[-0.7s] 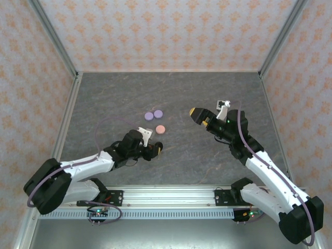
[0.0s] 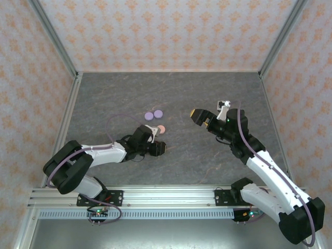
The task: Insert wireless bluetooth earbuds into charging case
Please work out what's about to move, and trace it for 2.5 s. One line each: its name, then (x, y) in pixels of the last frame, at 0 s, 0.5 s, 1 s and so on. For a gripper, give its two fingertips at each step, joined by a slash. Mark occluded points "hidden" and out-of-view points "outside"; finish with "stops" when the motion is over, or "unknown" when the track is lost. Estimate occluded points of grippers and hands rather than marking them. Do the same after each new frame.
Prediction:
robot's left gripper: (160, 146)/(166, 148) (149, 137)/(161, 139) (118, 111)/(136, 112) (107, 113)/(124, 114) (109, 116)/(125, 119) (103, 114)/(121, 114)
robot's right gripper: (190, 115)/(203, 117) (203, 113)/(221, 114) (225, 122)/(246, 123) (225, 121)/(244, 122) (225, 111)/(243, 112) (223, 113)/(241, 114)

